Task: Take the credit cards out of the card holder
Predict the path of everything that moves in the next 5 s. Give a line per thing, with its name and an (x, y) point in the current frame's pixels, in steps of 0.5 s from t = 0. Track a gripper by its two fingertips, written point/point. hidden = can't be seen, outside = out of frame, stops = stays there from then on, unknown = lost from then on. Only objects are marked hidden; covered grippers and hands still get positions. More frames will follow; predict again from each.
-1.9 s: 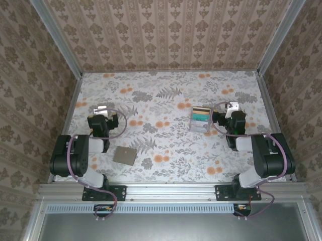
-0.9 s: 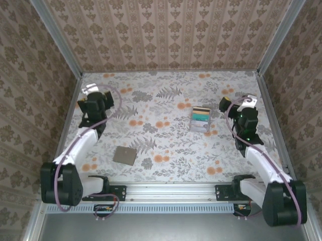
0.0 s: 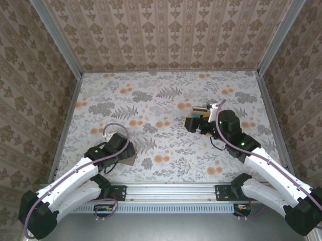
grey-brown card holder wallet: (125, 156) (130, 154) (141, 152) (146, 150) (146, 150) (146, 150) (147, 150) (148, 150) (149, 150) (151, 150) (153, 150)
robot's left gripper: (111, 153)/(129, 148) (114, 161)/(131, 156) (134, 156)/(149, 154) (127, 148)/(141, 142) (139, 137)/(150, 132) (138, 142)/(150, 137) (140, 150)/(152, 146) (133, 145)/(148, 143) (139, 144)/(148, 147) (142, 147)/(149, 150) (145, 148)/(145, 148)
robot's right gripper: (186, 119)/(200, 117) (173, 132)/(186, 128) (171, 134)/(184, 130) (162, 152)/(176, 145) (146, 172)/(159, 163) (136, 166)/(149, 158) (145, 157)/(159, 150) (160, 147)/(174, 139) (177, 137)/(192, 133) (176, 139)/(192, 134) (175, 140)/(191, 135)

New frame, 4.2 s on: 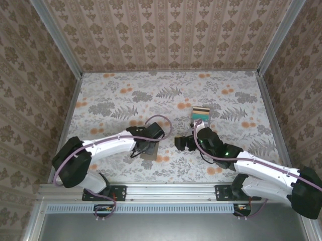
grey-brown card holder wallet: (150, 150) (152, 150) (154, 150) (155, 150) (154, 149) (155, 149) (157, 151) stops
robot's left gripper: (141, 146)/(149, 148) (143, 148)/(149, 150) (145, 148)/(145, 148) (148, 147)/(148, 147) (149, 142)/(149, 142) (150, 142)/(150, 142) (137, 148)/(141, 148) (138, 146)/(150, 147) (145, 153)/(154, 152) (146, 154)/(155, 154) (151, 154)/(160, 153)
robot's right gripper: (176, 138)/(192, 133) (176, 139)/(192, 134) (172, 143)/(187, 137) (156, 147)/(161, 146) (153, 147)/(161, 145) (160, 147)/(163, 146) (169, 148)/(169, 148) (172, 152)/(173, 152) stops

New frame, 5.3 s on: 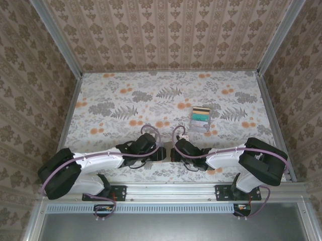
robot's left gripper: (156, 154)/(164, 154) (159, 149)/(168, 149) (143, 154)/(152, 153) (145, 155)/(154, 154) (148, 154)/(157, 153) (151, 154)/(160, 153) (160, 151)/(169, 151) (145, 151)/(155, 150) (146, 154)/(156, 153) (150, 154)/(160, 153) (150, 152)/(164, 152)

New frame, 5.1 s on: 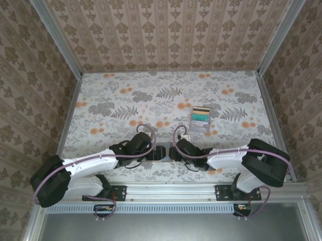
white credit card: (151, 152) (151, 152) (151, 152) (151, 152) (152, 152) (153, 151) (155, 150) (156, 150) (169, 145) (179, 129) hidden
robot's left gripper: (149, 152)/(163, 152) (144, 148)/(148, 148) (144, 152)/(146, 151) (146, 152)/(147, 152) (146, 152)/(146, 152) (146, 152)/(146, 152) (146, 152)/(146, 152) (146, 151)/(146, 151) (146, 151)/(146, 151) (141, 146)/(155, 146) (138, 139)/(155, 142)
robot's right gripper: (171, 151)/(176, 152) (172, 146)/(176, 146) (159, 150)/(161, 150) (157, 153)/(159, 153) (157, 152)/(158, 152) (160, 152)/(160, 152) (158, 151)/(160, 151) (160, 150)/(160, 150) (173, 146)/(173, 146) (181, 133)/(182, 132) (189, 126)/(189, 125)

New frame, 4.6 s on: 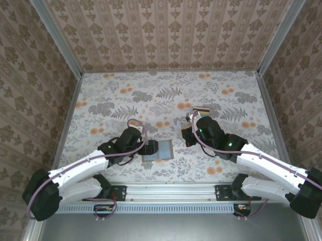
white credit card: (181, 126) hidden hidden hidden hidden hidden hidden (200, 124) stops
robot's left gripper: (140, 145)/(156, 145) (139, 139)/(155, 142) stops
robot's right gripper: (182, 130)/(183, 130) (190, 122)/(190, 122) (199, 121)/(199, 120) (199, 122)/(199, 122) (200, 124)/(200, 124) (199, 122)/(199, 121) (200, 121)/(200, 120) (200, 123)/(201, 120) (200, 122)/(201, 117) (201, 128)/(203, 123) (201, 122)/(203, 116)

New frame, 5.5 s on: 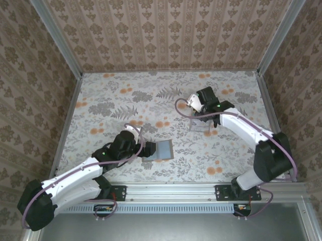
robot's left gripper: (138, 141)/(154, 144) (137, 143)/(152, 145) (139, 149)/(149, 149) (142, 153)/(150, 153) (145, 153)/(152, 152) (146, 153)/(153, 153) (148, 152)/(161, 152) (155, 150)/(164, 151) (144, 147)/(147, 147) (141, 153)/(143, 153) (141, 153)/(142, 153)
robot's right gripper: (200, 113)/(204, 108) (186, 119)/(191, 117) (171, 147)/(174, 146) (173, 151)/(174, 151) (174, 151)/(175, 151) (173, 151)/(174, 151) (173, 151)/(174, 151) (173, 150)/(175, 150) (167, 144)/(168, 144) (153, 148)/(155, 148) (154, 151)/(156, 151)

